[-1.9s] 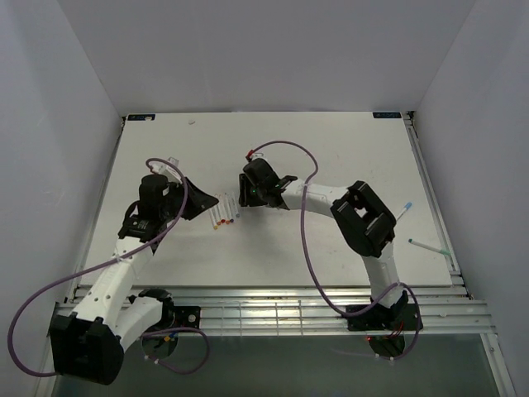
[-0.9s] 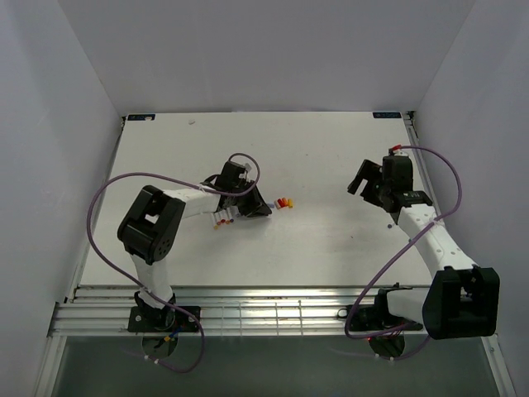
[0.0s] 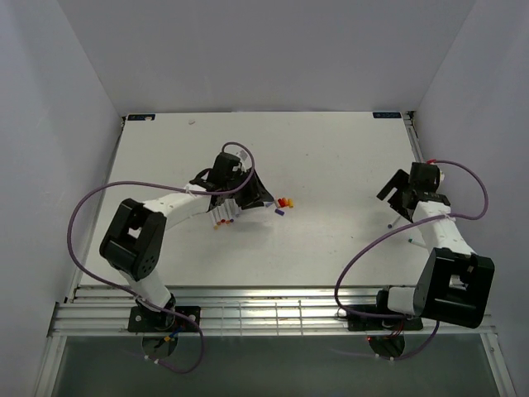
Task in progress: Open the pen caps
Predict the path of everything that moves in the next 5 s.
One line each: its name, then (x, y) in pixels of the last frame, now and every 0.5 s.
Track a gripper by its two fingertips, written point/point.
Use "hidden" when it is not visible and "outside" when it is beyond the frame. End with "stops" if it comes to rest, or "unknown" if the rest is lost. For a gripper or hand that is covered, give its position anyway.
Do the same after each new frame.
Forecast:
white marker with blue tip: (399, 215) (399, 215) (397, 213) (381, 204) (321, 201) (273, 221) (266, 224) (263, 221) (258, 225) (260, 226) (260, 218)
blue pen cap: hidden hidden hidden hidden (317, 185) (263, 207) (255, 211) hidden hidden hidden hidden
robot's left gripper: (264, 204)/(273, 199) (262, 204)/(271, 200) (260, 208)/(269, 204) (257, 211)/(266, 207) (254, 205)/(263, 201) (260, 201)/(268, 197) (248, 201)/(257, 196) (246, 210)/(256, 205) (251, 208)/(254, 207) (255, 207)/(257, 206) (250, 199)/(252, 198)
robot's right gripper: (382, 198)/(403, 214) (388, 212)/(410, 229) (386, 209)/(406, 222) (381, 206)/(382, 206) (318, 198)/(319, 198) (269, 220)/(270, 220) (263, 223)/(264, 223) (259, 218)/(259, 218) (255, 222)/(256, 221) (248, 225)/(253, 223) (251, 215)/(253, 214)

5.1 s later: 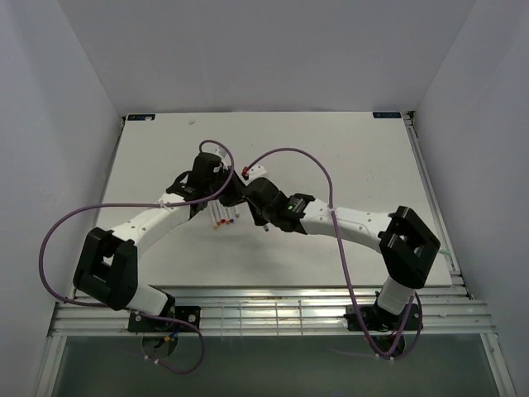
white marker with blue tip: (260, 215) (253, 225) (239, 203) (235, 201) (233, 201) hidden hidden (233, 201) (233, 201) hidden hidden
robot's left gripper: (252, 197)/(254, 195) (222, 182)/(224, 181) (213, 200)/(215, 199) (213, 208)/(215, 207) (220, 211)/(222, 210) (246, 218)/(248, 217) (266, 218)/(268, 217) (266, 217)/(275, 214) (263, 217)/(273, 214) (263, 215)/(273, 212) (262, 220)/(270, 217)
robot's right gripper: (255, 213)/(257, 212) (243, 225)/(244, 224) (233, 201)/(235, 200) (231, 197)/(236, 197) (230, 197)/(239, 197) (287, 172)/(302, 175) (333, 196)/(354, 205) (341, 199)/(361, 210) (375, 203)/(392, 222) (405, 222)/(416, 248) (414, 231)/(422, 256)

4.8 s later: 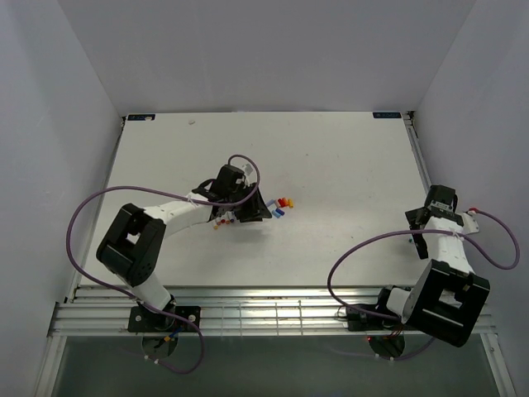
white marker with green tip: (428, 246) (428, 246) (428, 246) (429, 244) (390, 221) (305, 217) (267, 221) (256, 224) (254, 224) (255, 218) (264, 217)
robot's left gripper: (263, 219)/(271, 216) (262, 217)/(271, 215) (263, 218)/(271, 215) (262, 220)/(271, 218) (260, 222)/(268, 220) (252, 196)/(261, 193) (250, 208)/(260, 204) (254, 205)/(255, 205) (254, 205)/(256, 205) (247, 191)/(249, 191) (214, 183)/(216, 182)
robot's right gripper: (413, 226)/(422, 252) (416, 227)/(424, 252) (416, 231)/(423, 254) (420, 237)/(421, 239) (397, 230)/(398, 231) (300, 213)/(301, 213) (262, 228)/(263, 227) (257, 230)/(257, 230) (246, 222)/(248, 221) (257, 215)/(259, 215) (258, 215)/(260, 214)

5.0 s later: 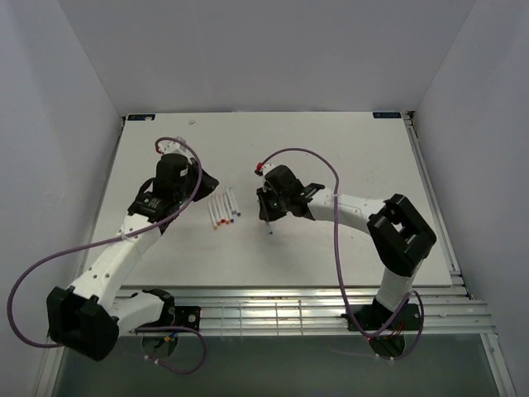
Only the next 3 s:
white marker with green tip: (265, 218) (249, 206) (236, 199) hidden hidden hidden hidden
robot's left gripper: (215, 183)/(217, 182) (215, 206)/(217, 206) (220, 215)/(222, 215) (239, 222)/(240, 221) (266, 221)/(267, 221) (273, 221)/(275, 221) (272, 221)/(280, 218)
robot's right gripper: (261, 216)/(263, 216) (240, 199)/(242, 198) (231, 198)/(239, 196) (272, 181)/(282, 180) (316, 204)/(329, 202) (321, 210)/(333, 208) (322, 217)/(334, 215)

